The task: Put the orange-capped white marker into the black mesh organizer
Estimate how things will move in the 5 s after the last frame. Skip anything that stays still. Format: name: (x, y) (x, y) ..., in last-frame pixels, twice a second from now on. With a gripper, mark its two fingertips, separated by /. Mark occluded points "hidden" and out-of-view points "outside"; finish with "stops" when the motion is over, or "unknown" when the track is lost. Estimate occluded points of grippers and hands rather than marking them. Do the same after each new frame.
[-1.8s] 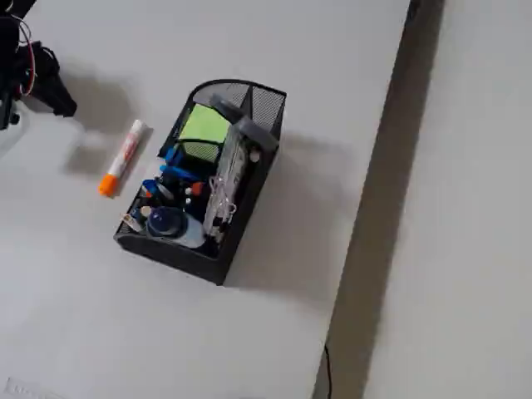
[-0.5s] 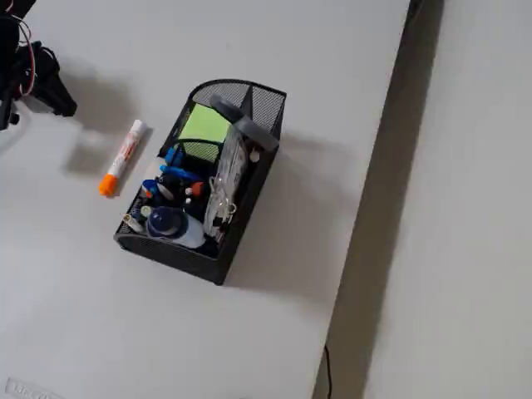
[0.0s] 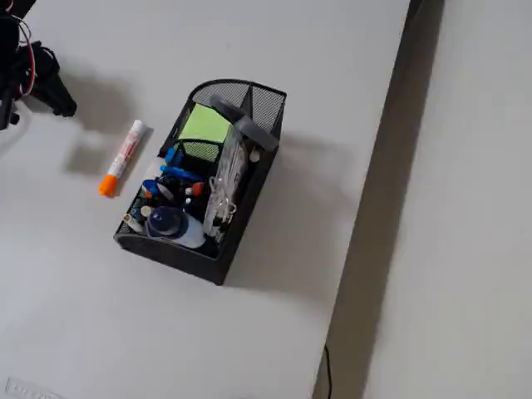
orange-capped white marker: (122, 158) (122, 158) (122, 158) (122, 158) (120, 157) (118, 157) (113, 125) (121, 112) (146, 127) (171, 142) (186, 150)
black robot gripper: (74, 111)/(69, 116) (74, 111)/(69, 116) (92, 125)/(73, 126) (108, 138)/(81, 136) (119, 151)/(96, 147) (130, 164)/(111, 157) (129, 123)/(110, 130) (139, 101)/(117, 121) (166, 107)/(136, 140) (193, 113)/(156, 159) (182, 115)/(149, 159)

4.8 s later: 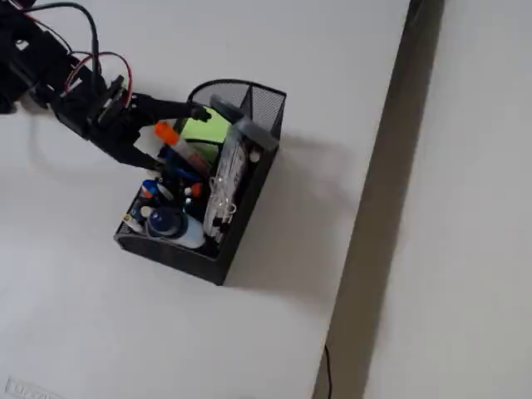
black robot gripper: (209, 116)/(168, 170) (142, 114)/(121, 141) (83, 111)/(78, 116) (62, 106)/(57, 111) (67, 115)/(62, 119) stops

